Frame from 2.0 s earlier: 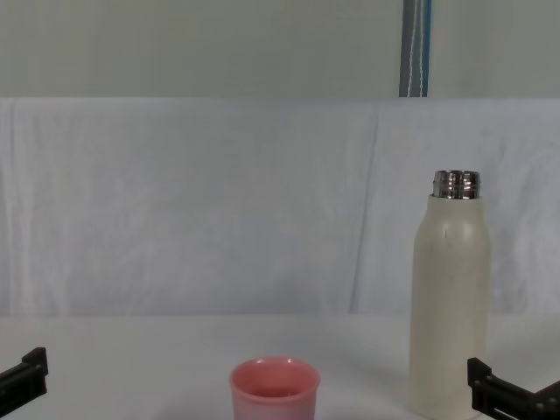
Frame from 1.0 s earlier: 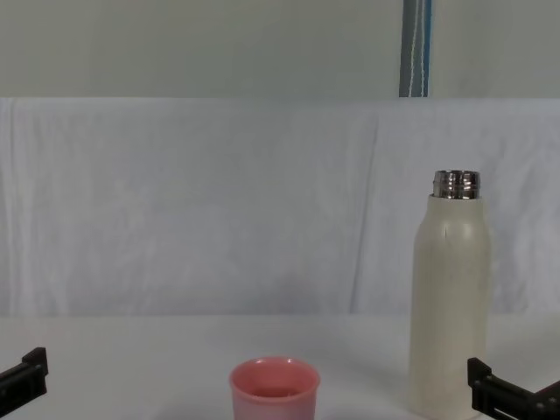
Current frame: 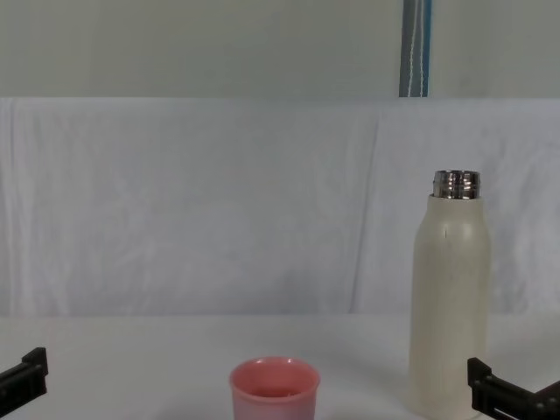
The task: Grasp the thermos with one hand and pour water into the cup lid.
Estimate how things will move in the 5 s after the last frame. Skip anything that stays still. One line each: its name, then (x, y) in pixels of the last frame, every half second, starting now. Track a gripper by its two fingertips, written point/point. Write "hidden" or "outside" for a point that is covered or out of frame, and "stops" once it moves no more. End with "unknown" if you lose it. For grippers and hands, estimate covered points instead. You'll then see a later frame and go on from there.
robot's right gripper: (470, 359)/outside (470, 359)/outside (470, 359)/outside (470, 359)/outside (468, 358)/(557, 344) (480, 335)/outside (474, 308)/(551, 300) (458, 304)/(528, 301) (440, 308)/(507, 306) (434, 309)/(500, 309) (424, 305)/(488, 306)

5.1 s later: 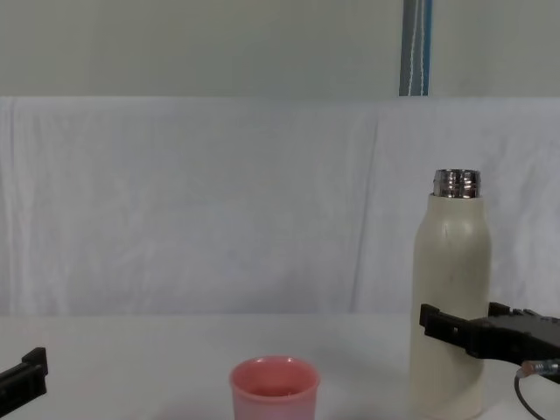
cream thermos bottle: (451, 303) (448, 302) (444, 301) (441, 300) (440, 299) (439, 299) (440, 299) (440, 299) (452, 283) (465, 267) (477, 257)
robot's right gripper: (422, 306)/(486, 307) (413, 310)/(476, 311) (406, 315)/(469, 314) (401, 314)/(463, 312) (396, 313)/(457, 311) (394, 313)/(455, 310) (396, 313)/(455, 310) (396, 313)/(455, 310) (395, 307)/(453, 303) (409, 286)/(469, 270) (438, 286)/(499, 257)

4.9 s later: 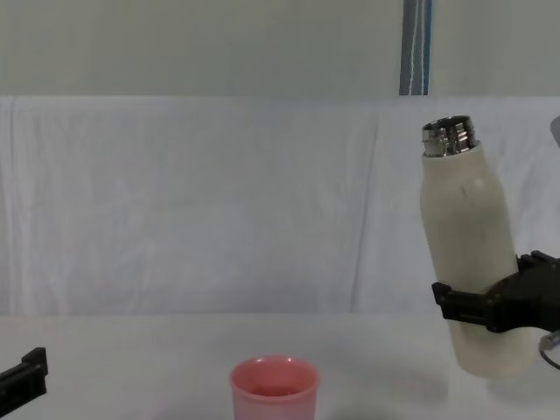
cream thermos bottle: (474, 255) (490, 265) (506, 270) (469, 284) (441, 297) (445, 305) (449, 304) (447, 305) (443, 307) (438, 310) (431, 316)
robot's right gripper: (433, 284)/(494, 259) (453, 301)/(516, 264) (472, 308)/(537, 259) (440, 329)/(496, 264) (425, 347)/(474, 276) (433, 355)/(479, 283) (442, 343)/(485, 271) (435, 339)/(476, 270) (434, 344)/(472, 271) (436, 350)/(472, 275) (431, 351)/(462, 274)

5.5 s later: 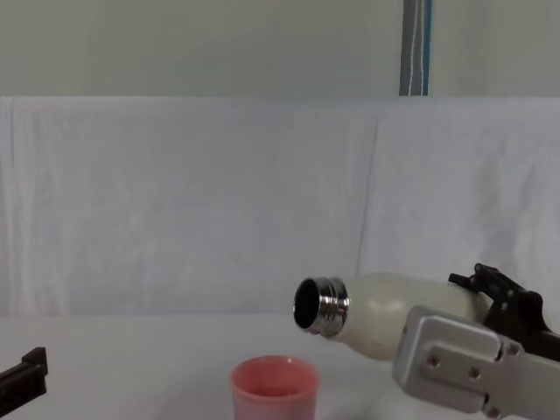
cream thermos bottle: (425, 322) (420, 325) (416, 324) (412, 320) (411, 320) (414, 319) (413, 315) stops
robot's right gripper: (427, 358)/(452, 279) (423, 360)/(443, 281) (420, 357)/(437, 277) (415, 350)/(431, 271) (415, 349)/(429, 270) (419, 346)/(431, 268) (419, 341)/(430, 263) stops

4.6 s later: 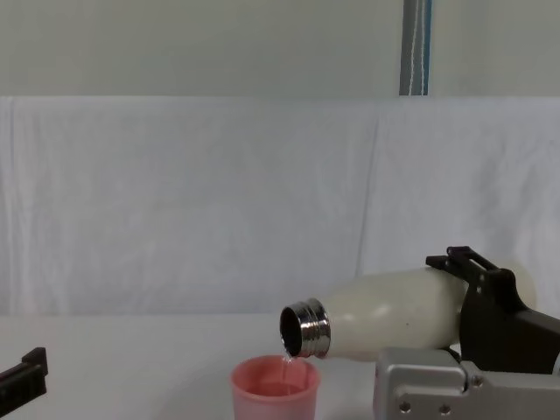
cream thermos bottle: (414, 312) (414, 314) (415, 315) (415, 314) (415, 313) (414, 314) (414, 314) (413, 315) (413, 307) (413, 289) (413, 270)
robot's right gripper: (420, 338)/(430, 260) (420, 338)/(429, 261) (421, 339)/(430, 262) (421, 339)/(431, 262) (421, 338)/(431, 261) (420, 337)/(430, 260) (420, 338)/(429, 261) (420, 339)/(429, 261) (419, 339)/(428, 262) (416, 340)/(429, 262) (408, 319)/(440, 244)

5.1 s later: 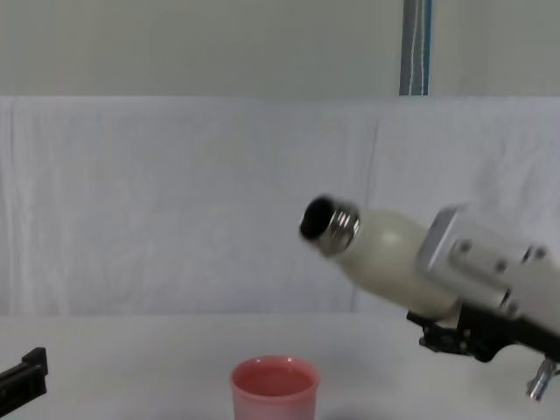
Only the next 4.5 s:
cream thermos bottle: (413, 266) (460, 219) (480, 221) (488, 239) (481, 254) (470, 268) (460, 279) (460, 288) (459, 293) (457, 297)
robot's right gripper: (409, 310)/(448, 239) (429, 259)/(489, 215) (441, 246)/(506, 225) (440, 264)/(503, 256) (434, 274)/(497, 268) (422, 285)/(485, 281) (413, 294)/(475, 292) (416, 303)/(478, 301) (413, 306)/(475, 303) (412, 311)/(474, 307)

